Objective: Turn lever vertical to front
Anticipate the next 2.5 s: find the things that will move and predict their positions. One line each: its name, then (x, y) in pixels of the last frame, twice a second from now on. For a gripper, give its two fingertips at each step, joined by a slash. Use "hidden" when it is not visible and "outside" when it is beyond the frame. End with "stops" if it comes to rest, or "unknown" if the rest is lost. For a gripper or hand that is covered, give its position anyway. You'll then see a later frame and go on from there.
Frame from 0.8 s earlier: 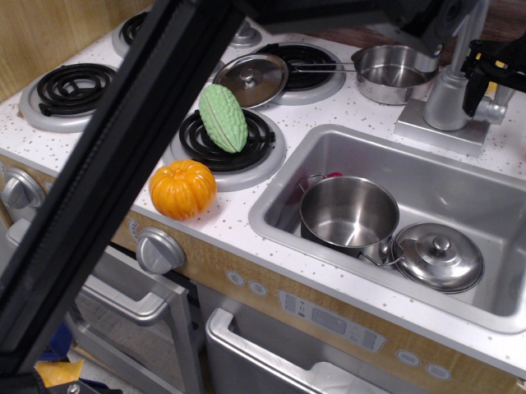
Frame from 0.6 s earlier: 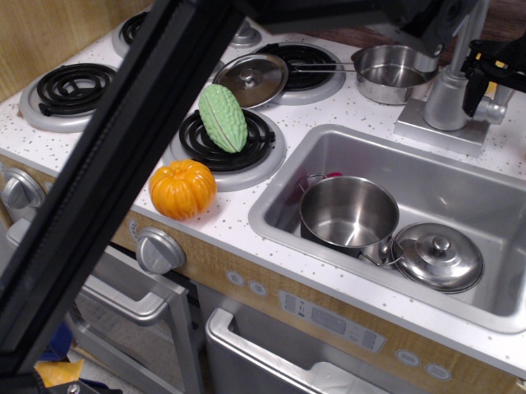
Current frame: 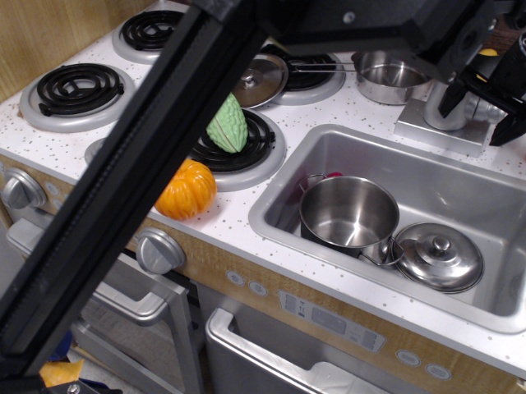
grey faucet lever: (502, 92) (502, 92) (502, 92) (502, 92) (499, 100) (491, 112)
black robot gripper: (442, 117)/(493, 145) outside outside outside (483, 98)/(514, 112) (477, 121)/(507, 131)

